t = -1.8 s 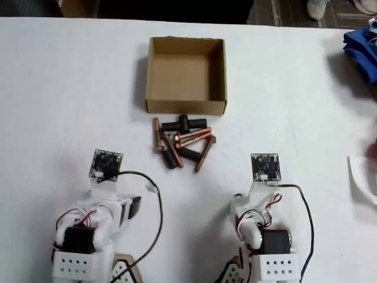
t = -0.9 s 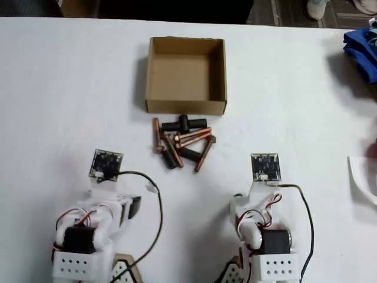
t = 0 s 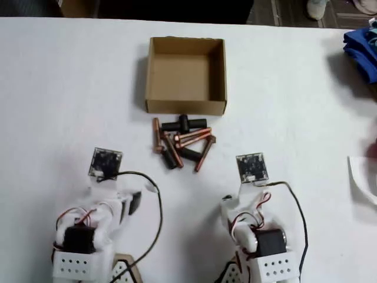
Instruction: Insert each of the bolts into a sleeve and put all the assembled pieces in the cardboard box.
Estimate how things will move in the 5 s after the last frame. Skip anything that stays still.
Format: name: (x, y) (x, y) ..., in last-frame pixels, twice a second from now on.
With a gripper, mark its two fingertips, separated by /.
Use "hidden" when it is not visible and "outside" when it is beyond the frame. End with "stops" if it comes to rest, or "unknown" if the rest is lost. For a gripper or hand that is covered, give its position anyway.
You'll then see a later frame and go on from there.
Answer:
left gripper: (106, 192)/(141, 192) (87, 166)/(122, 161) (80, 155)/(115, 149) (81, 155)/(115, 151) (82, 155)/(115, 152) (82, 154)/(116, 154) (83, 153)/(116, 155) (83, 153)/(116, 156) (83, 153)/(116, 156) (85, 153)/(118, 156) (88, 152)/(120, 156)
right gripper: (224, 198)/(252, 193) (238, 176)/(264, 176) (230, 164)/(254, 163) (207, 160)/(229, 152) (183, 155)/(204, 142) (179, 157)/(199, 142) (180, 160)/(199, 144) (183, 162)/(198, 147) (186, 161)/(195, 149) (192, 158)/(201, 148) (200, 154)/(210, 147)

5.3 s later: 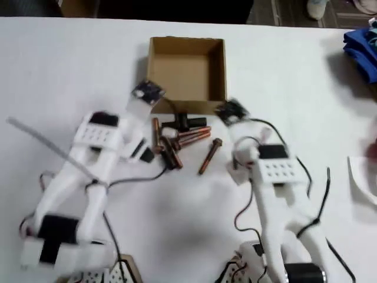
copper bolt: (157, 136) (156, 134) (156, 130) (156, 130) (153, 134) (149, 139) (142, 145) (142, 154) (142, 160) stops
left gripper: (125, 143)/(151, 160) (138, 143)/(159, 150) (141, 138)/(161, 143) (144, 136)/(164, 137) (140, 141)/(153, 145) (135, 147)/(142, 153) (125, 155)/(131, 163) (123, 162)/(127, 171) (119, 154)/(135, 168) (119, 159)/(148, 165) (127, 167)/(156, 155)
right gripper: (243, 169)/(253, 164) (254, 179)/(264, 174) (254, 179)/(264, 174) (254, 179)/(264, 174) (254, 179)/(264, 174) (254, 179)/(264, 174) (254, 178)/(264, 173) (254, 177)/(264, 173) stops

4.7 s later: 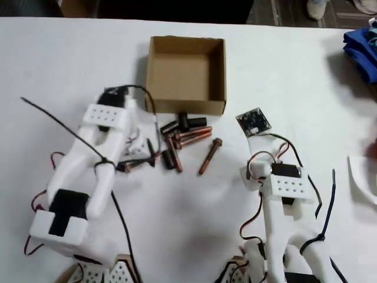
copper bolt: (142, 162) (142, 162) (142, 162) (142, 160) (142, 154) (131, 166) (128, 169) stops
cardboard box: (186, 75) (186, 75) (186, 75) (186, 75) (186, 75) (186, 75) (186, 75) (186, 75) (187, 76) (191, 76) (195, 76)
left gripper: (121, 167)/(153, 166) (132, 166)/(158, 147) (131, 167)/(155, 147) (133, 170)/(156, 149) (129, 165)/(155, 151) (121, 169)/(136, 171) (120, 170)/(131, 174) (120, 170)/(131, 172) stops

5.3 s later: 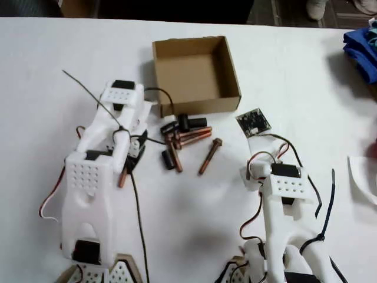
copper bolt: (125, 169) (124, 168) (123, 167) (124, 165) (125, 158) (126, 154) (121, 159) (117, 146) (117, 112) (140, 80) (197, 69)
black sleeve: hidden hidden hidden hidden hidden hidden hidden hidden hidden (230, 127) (221, 116)
left gripper: (120, 168)/(129, 172) (119, 169)/(128, 171) (119, 170)/(128, 172) (120, 164)/(129, 166) (122, 150)/(130, 151) (122, 147)/(131, 148) (117, 151)/(126, 153) (113, 133)/(123, 134) (109, 103)/(120, 102) (127, 71)/(140, 71) (187, 58)/(201, 62)
right gripper: (254, 175)/(264, 170) (254, 175)/(264, 170) (254, 175)/(264, 170) (254, 175)/(264, 170) (254, 175)/(264, 170) (254, 175)/(264, 170) (254, 175)/(264, 170) (254, 175)/(264, 170) (242, 157)/(254, 153) (223, 129)/(238, 126) (213, 117)/(229, 114)

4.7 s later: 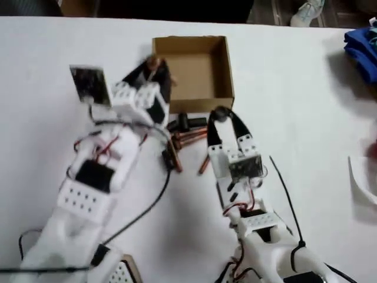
copper bolt: (161, 70) (220, 69) (219, 87) (221, 88) (223, 90) (225, 91) (225, 91) (226, 99) (200, 101) (175, 103) (148, 110)
black sleeve: (221, 114) (221, 117) (223, 117) hidden hidden hidden hidden hidden hidden hidden (217, 149)
left gripper: (148, 60)/(161, 61) (214, 57)/(228, 62) (213, 76)/(226, 83) (215, 78)/(228, 85) (218, 80)/(230, 87) (220, 82)/(232, 88) (220, 81)/(232, 88) (221, 91)/(233, 98) (194, 94)/(205, 99) (167, 97)/(178, 100) (138, 106)/(150, 107)
right gripper: (213, 114)/(229, 111) (213, 118)/(229, 115) (214, 117)/(230, 114) (215, 118)/(230, 115) (215, 119)/(230, 115) (215, 119)/(230, 116) (214, 120)/(230, 116) (217, 119)/(233, 115) (215, 131)/(230, 127) (212, 143)/(226, 140) (218, 161)/(230, 157)

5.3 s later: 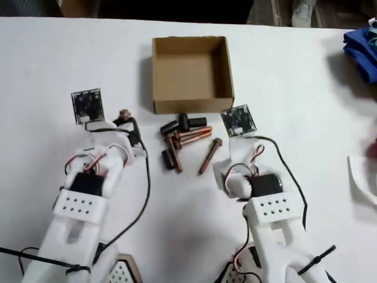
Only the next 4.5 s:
copper bolt: (129, 120) (132, 124) (133, 123) (135, 124) (142, 125) stops
black sleeve: hidden (225, 185) (224, 185) hidden hidden hidden hidden (223, 168) (224, 167) hidden
left gripper: (120, 118)/(131, 118) (125, 121)/(135, 121) (125, 120)/(136, 120) (127, 120)/(138, 121) (134, 121)/(144, 122) stops
right gripper: (229, 175)/(240, 172) (221, 180)/(232, 177) (218, 180)/(229, 177) (214, 177)/(225, 173) (213, 175)/(224, 171) (214, 172)/(225, 168) (215, 170)/(226, 166) (217, 168)/(228, 163) (217, 165)/(229, 161) (217, 162)/(228, 158)

